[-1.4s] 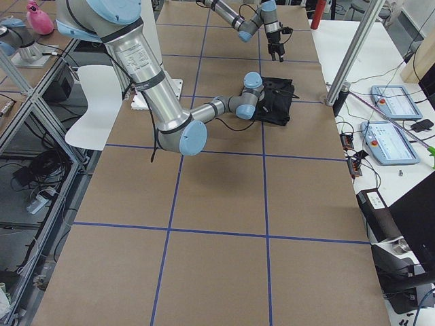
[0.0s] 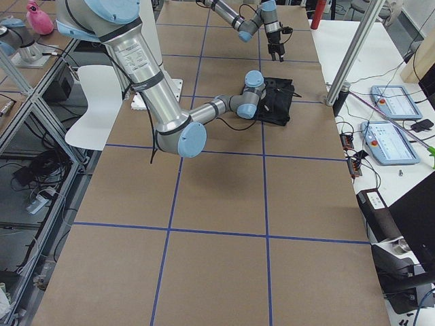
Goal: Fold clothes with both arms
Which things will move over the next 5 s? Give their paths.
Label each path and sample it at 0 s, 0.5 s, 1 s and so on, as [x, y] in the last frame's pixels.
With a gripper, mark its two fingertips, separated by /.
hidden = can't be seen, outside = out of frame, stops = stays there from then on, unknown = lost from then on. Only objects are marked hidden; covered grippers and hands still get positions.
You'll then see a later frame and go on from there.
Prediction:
robot's left gripper: [274, 61]/[281, 62] [274, 61]/[281, 62] [274, 61]/[281, 62] [274, 61]/[281, 62] [278, 56]/[284, 56] [284, 40]/[287, 42] [282, 17]/[280, 23] [276, 3]/[273, 10] [270, 2]/[267, 8] [267, 2]/[264, 9] outside/[257, 2]
robot's right gripper: [263, 109]/[263, 109] [267, 109]/[267, 109] [270, 113]/[270, 113] [276, 112]/[278, 115] [282, 110]/[291, 121] [293, 123]/[300, 137] [289, 151]/[297, 166] [284, 167]/[291, 185] [273, 183]/[279, 203] [257, 204]/[261, 226] [247, 202]/[248, 225]

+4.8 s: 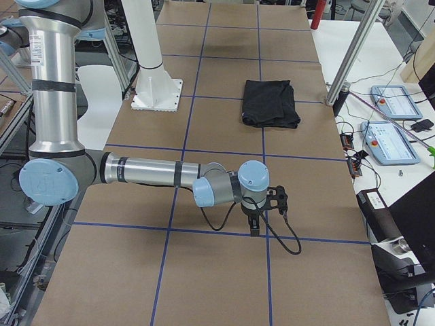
robot's left gripper: outside/[260, 4] outside/[249, 1] outside outside outside outside outside outside stops
robot's right gripper: [251, 207]/[254, 230] [238, 194]/[237, 217] [231, 196]/[229, 219] [232, 194]/[230, 217] [230, 195]/[228, 218] [229, 194]/[227, 217] [226, 196]/[223, 219] [223, 197]/[219, 221] stops

